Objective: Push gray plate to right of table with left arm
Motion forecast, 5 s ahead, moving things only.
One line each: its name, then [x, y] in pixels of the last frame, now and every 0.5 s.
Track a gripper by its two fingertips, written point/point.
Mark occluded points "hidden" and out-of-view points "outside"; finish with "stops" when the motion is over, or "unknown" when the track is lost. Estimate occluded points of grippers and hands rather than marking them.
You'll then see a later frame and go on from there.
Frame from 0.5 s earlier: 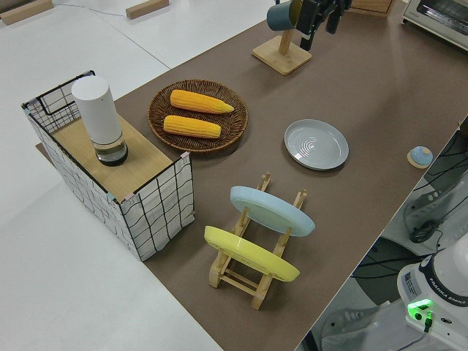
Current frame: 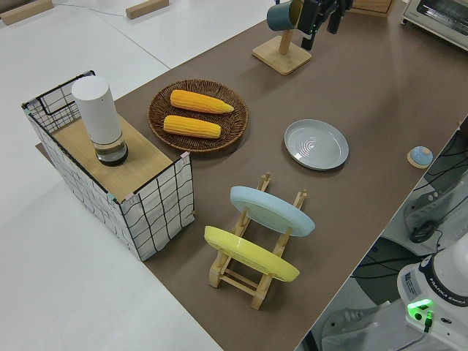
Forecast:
robot gripper: [306, 49]/[331, 32] [307, 62]/[332, 44] [309, 75]/[333, 56] [308, 99]/[331, 79] [306, 126]/[329, 103] [304, 152]/[327, 128] [301, 160]/[324, 135] [298, 166]/[322, 141] [297, 168]/[317, 148] [298, 166]/[310, 154] [300, 165]/[304, 161]

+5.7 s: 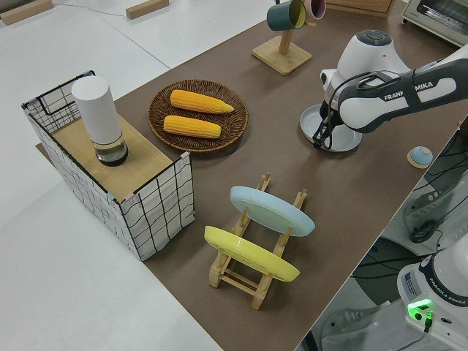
gray plate: [331, 128] [348, 111] [365, 93] [378, 83] [387, 77] [397, 71] stops
robot gripper: [317, 147]/[320, 144] [336, 129]/[339, 126] [356, 111]/[359, 109] [371, 101]/[373, 99] [381, 95]/[384, 93] [392, 90]/[394, 88] [391, 85]/[393, 82] [384, 79]/[386, 77] [373, 70]/[375, 68] [357, 59]/[362, 56] [337, 53]/[353, 43]

